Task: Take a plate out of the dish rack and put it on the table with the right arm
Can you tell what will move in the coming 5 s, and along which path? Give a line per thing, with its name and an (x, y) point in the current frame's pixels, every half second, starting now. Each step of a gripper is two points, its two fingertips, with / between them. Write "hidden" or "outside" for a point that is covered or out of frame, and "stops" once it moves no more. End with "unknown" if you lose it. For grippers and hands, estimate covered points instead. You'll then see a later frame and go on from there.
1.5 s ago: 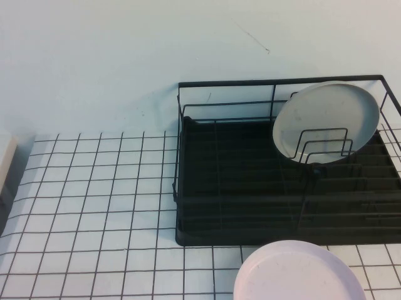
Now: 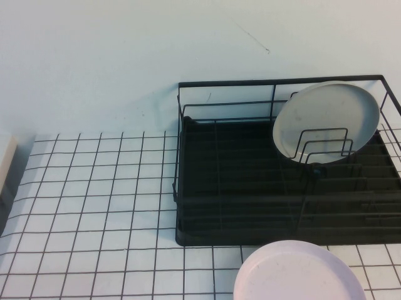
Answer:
gray round plate: (326, 122) (326, 122) (326, 122) (326, 122) (326, 122) (326, 122) (326, 122) (326, 122) (326, 122) (319, 116) (329, 67)
black robot gripper: outside outside outside outside outside outside outside (371, 83)/(392, 94) (352, 105)/(375, 120) (349, 96)/(362, 107) (374, 34)/(379, 43)

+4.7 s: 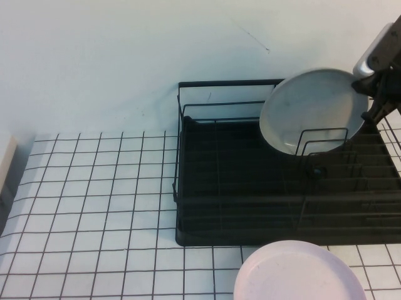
gray round plate: (314, 112) (345, 67) (380, 154) (335, 267) (312, 275) (307, 282) (302, 289) stops
black robot gripper: (352, 85)/(358, 92) (382, 17)/(386, 27) outside outside (359, 253)/(362, 262) (360, 215)/(363, 226) (361, 178)/(364, 191) outside outside outside outside

